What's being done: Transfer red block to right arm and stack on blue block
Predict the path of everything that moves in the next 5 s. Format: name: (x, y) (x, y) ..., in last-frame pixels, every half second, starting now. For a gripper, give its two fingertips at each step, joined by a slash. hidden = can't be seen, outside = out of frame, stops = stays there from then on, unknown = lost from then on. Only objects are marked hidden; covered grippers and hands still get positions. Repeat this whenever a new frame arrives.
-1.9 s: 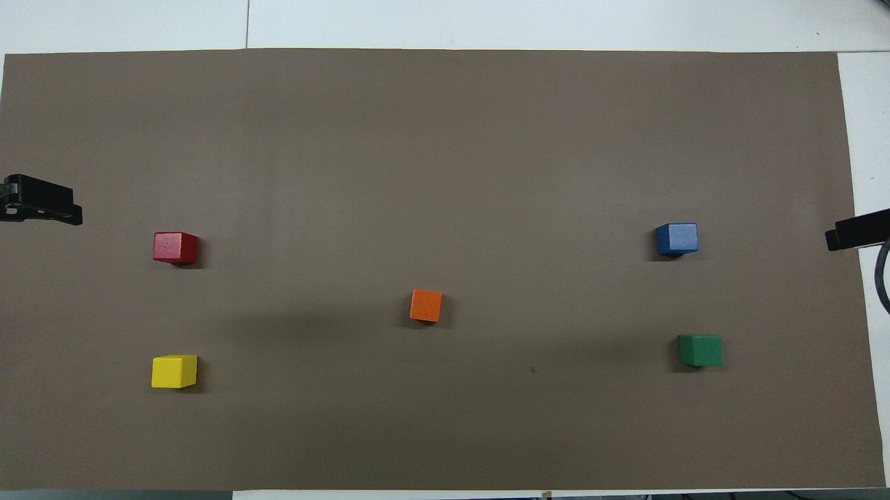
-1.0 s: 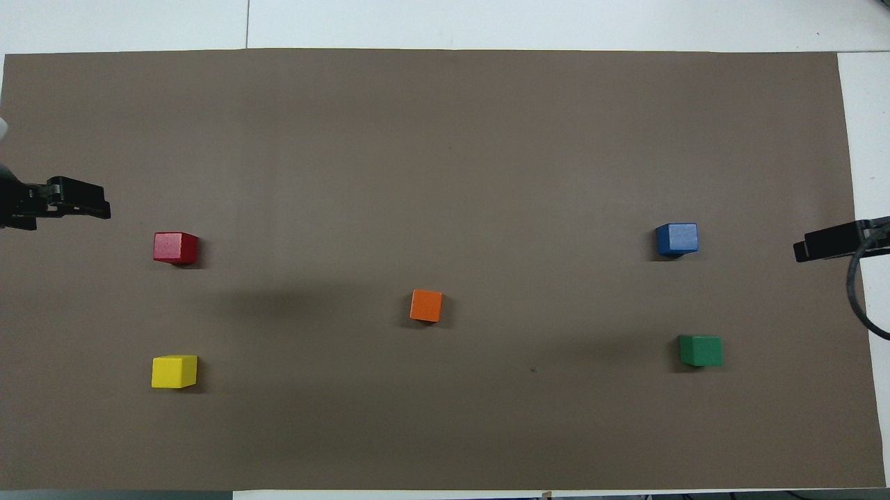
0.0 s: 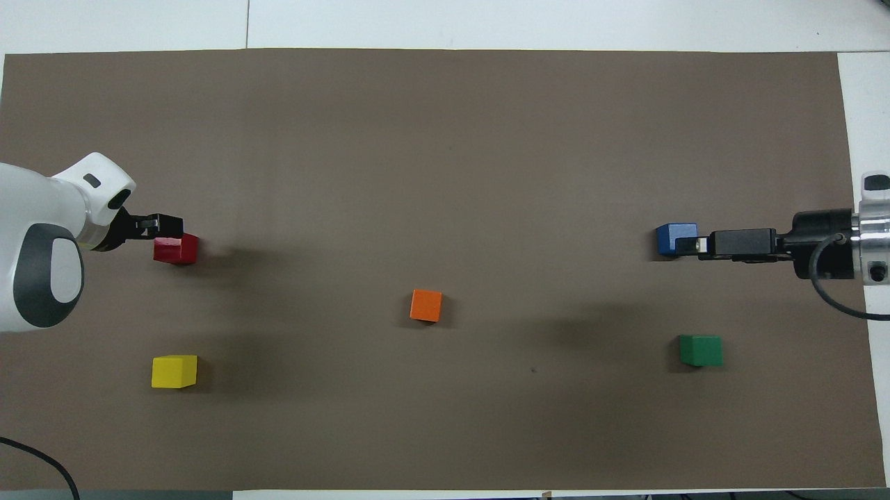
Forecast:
red block: (175, 249) (169, 250) (152, 253) (145, 264) (206, 292) (301, 302) (348, 308) (357, 314) (358, 322) stops
robot's left gripper: (180, 235)/(128, 239) (194, 237)/(145, 241) (186, 245)/(157, 249) (160, 246)/(126, 270) (247, 272)/(225, 314) (324, 270)/(318, 315) (348, 288)/(348, 333) (365, 299)/(365, 343) (357, 302)/(358, 346) (353, 305)/(354, 349) (352, 303)/(353, 353)
robot's right gripper: (658, 243)/(653, 234) (558, 266)/(588, 252) (510, 309)/(571, 300) (449, 310)/(506, 296) (424, 310)/(474, 294) (385, 322)/(431, 307) (367, 326)/(412, 313) (341, 340)/(386, 329) (341, 329)/(372, 320) stops

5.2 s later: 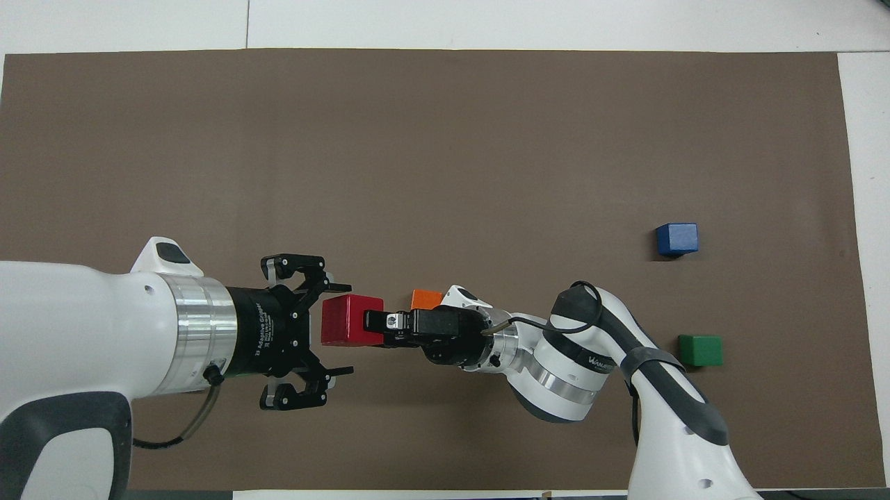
red block: (352, 321) (356, 313) (395, 261) (471, 268) (557, 282) (633, 298) (719, 303) (746, 292) (724, 266) (697, 243) (687, 232)
robot's left gripper: (345, 294)/(347, 364) (240, 253)/(239, 333) (120, 253)/(79, 313) (50, 255)/outside (34, 209)/outside (68, 229)/outside (88, 227)/(10, 241) (82, 216)/(5, 230) stops
robot's right gripper: (341, 327)/(365, 320) (342, 323)/(367, 316) (384, 269)/(407, 253) (454, 277)/(469, 253) (559, 293)/(553, 274) (641, 304)/(614, 298) (746, 309)/(702, 309) (780, 293)/(734, 292) (736, 259)/(698, 258) (716, 242)/(682, 242) (706, 231)/(673, 232)

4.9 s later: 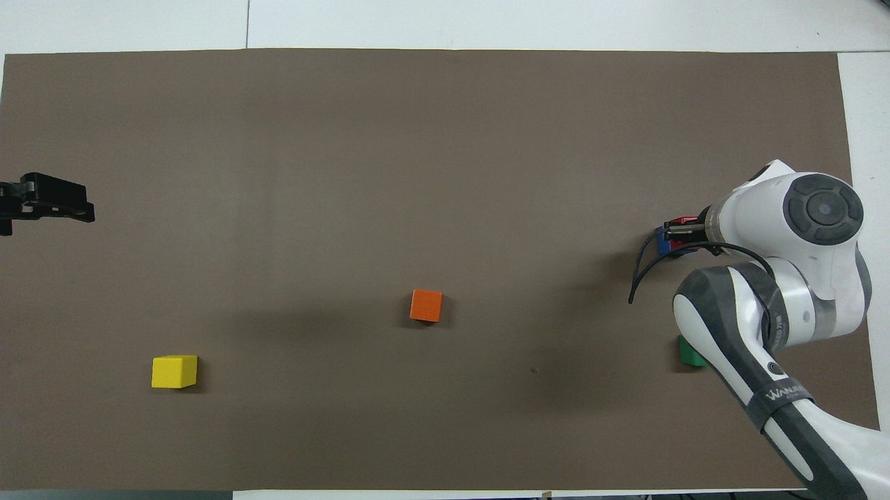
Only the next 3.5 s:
robot's right gripper: (707, 232)/(674, 232) (709, 228)/(676, 228) (710, 229)/(676, 228) (727, 232)/(671, 229) (808, 204)/(740, 211) (876, 227)/(799, 238) outside/(819, 240) outside/(828, 236)

